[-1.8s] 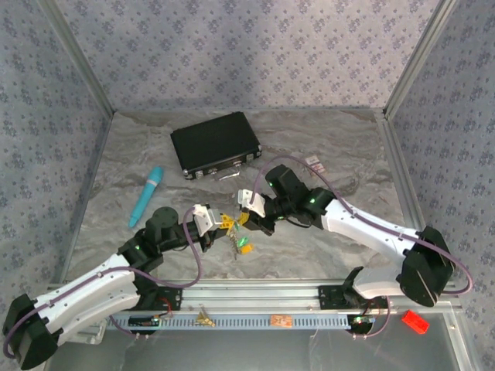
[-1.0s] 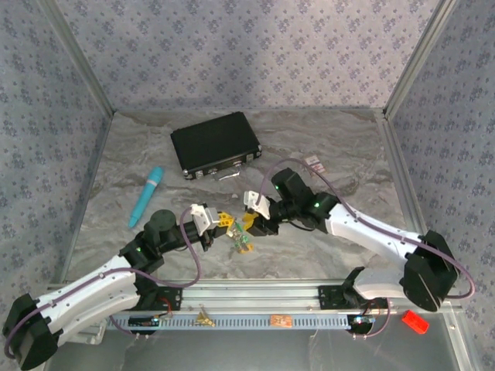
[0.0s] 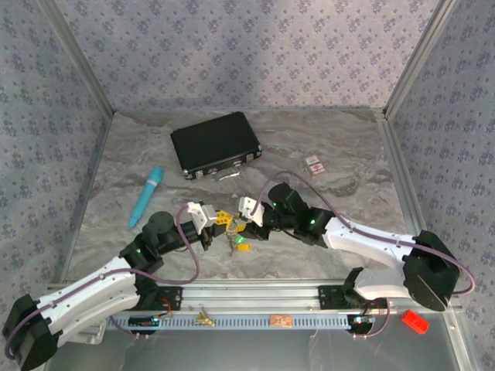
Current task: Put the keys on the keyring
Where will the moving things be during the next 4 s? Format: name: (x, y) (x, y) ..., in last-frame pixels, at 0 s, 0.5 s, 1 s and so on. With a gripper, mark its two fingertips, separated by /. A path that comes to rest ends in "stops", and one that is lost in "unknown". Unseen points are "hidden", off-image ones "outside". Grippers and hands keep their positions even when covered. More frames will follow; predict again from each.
large metal keyring plate: (232, 237) (233, 237) (233, 234) (229, 229) (224, 224) (237, 226) (249, 226) stops
key with yellow tag: (243, 247) (244, 247) (240, 244) (229, 237) (218, 230) (219, 225) (225, 225) stops
key with green tag: (239, 240) (241, 239) (243, 238) hidden hidden hidden (229, 240) stops
key with green tag: (238, 230) (239, 224) (240, 219) (241, 212) (241, 206) hidden (288, 219) stops
robot's left gripper: (232, 217)/(232, 217) (232, 217)/(232, 217) (231, 220)/(231, 221) (200, 192)/(222, 212) (150, 188)/(181, 189) (154, 192)/(184, 193) (140, 189)/(171, 186) (138, 189)/(166, 187) (144, 184)/(171, 184)
robot's right gripper: (235, 228)/(237, 219) (234, 222)/(235, 221) (240, 218)/(240, 218) (238, 214)/(238, 213) (234, 207)/(234, 207) (276, 220)/(276, 219) (290, 222)/(294, 212) (324, 185)/(339, 180) (320, 182)/(345, 177)

